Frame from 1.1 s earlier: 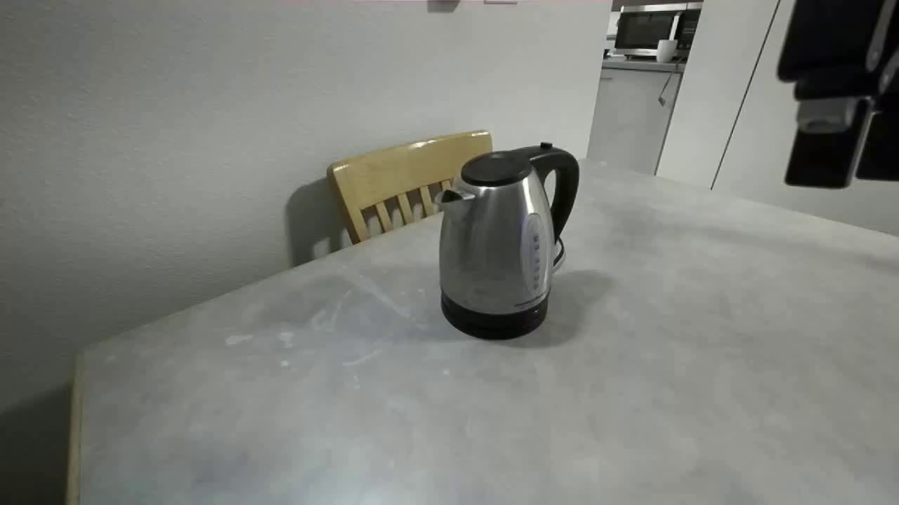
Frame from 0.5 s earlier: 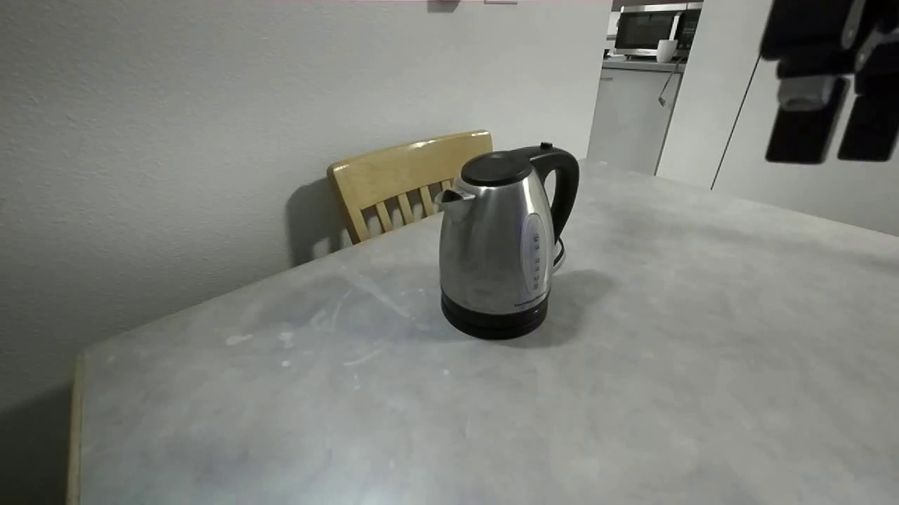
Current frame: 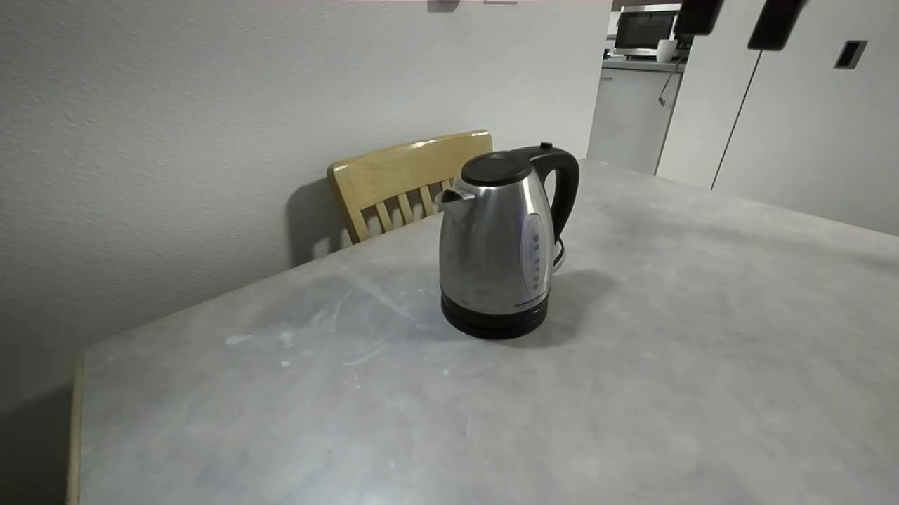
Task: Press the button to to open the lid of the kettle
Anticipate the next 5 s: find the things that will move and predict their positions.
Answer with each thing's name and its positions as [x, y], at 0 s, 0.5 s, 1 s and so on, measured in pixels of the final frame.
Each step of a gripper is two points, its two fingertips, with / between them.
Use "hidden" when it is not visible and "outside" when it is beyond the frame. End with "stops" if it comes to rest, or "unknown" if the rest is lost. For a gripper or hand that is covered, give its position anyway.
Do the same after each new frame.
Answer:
gripper: [759, 50]/[695, 36] outside outside [567, 16]/[566, 16] [556, 63]/[556, 63] [564, 95]/[563, 95] [571, 127]/[570, 127] [556, 140]/[555, 141] [552, 124]/[551, 125] [551, 124]/[551, 124] [552, 144]/[551, 144]

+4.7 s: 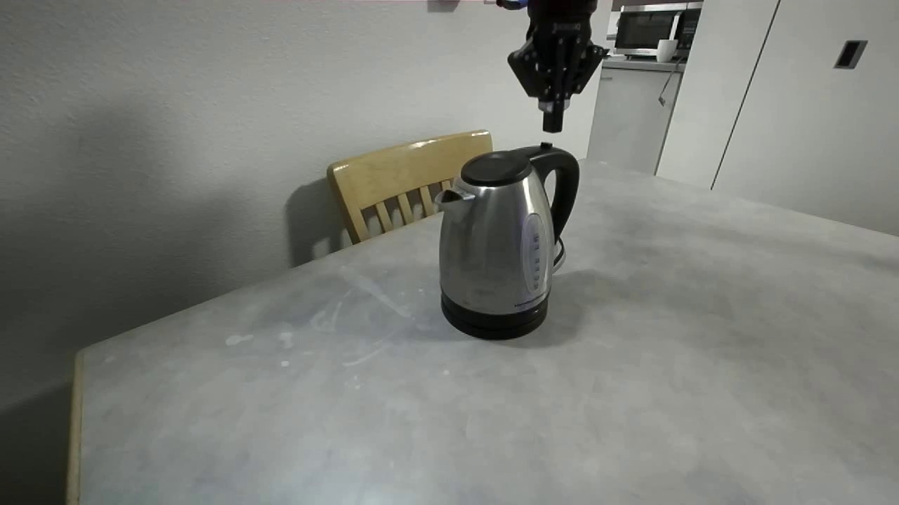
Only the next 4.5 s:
black kettle lid: [496, 168] [496, 168] [496, 168] [500, 162] [514, 133] stops
gripper: [551, 131]/[551, 131] [552, 144]/[552, 144] [552, 144]/[552, 144] [556, 146]/[555, 146] [558, 148]/[557, 148] [552, 144]/[552, 144] [545, 108]/[544, 108] [553, 76]/[553, 76] [561, 73]/[557, 74] [572, 69]/[534, 74]

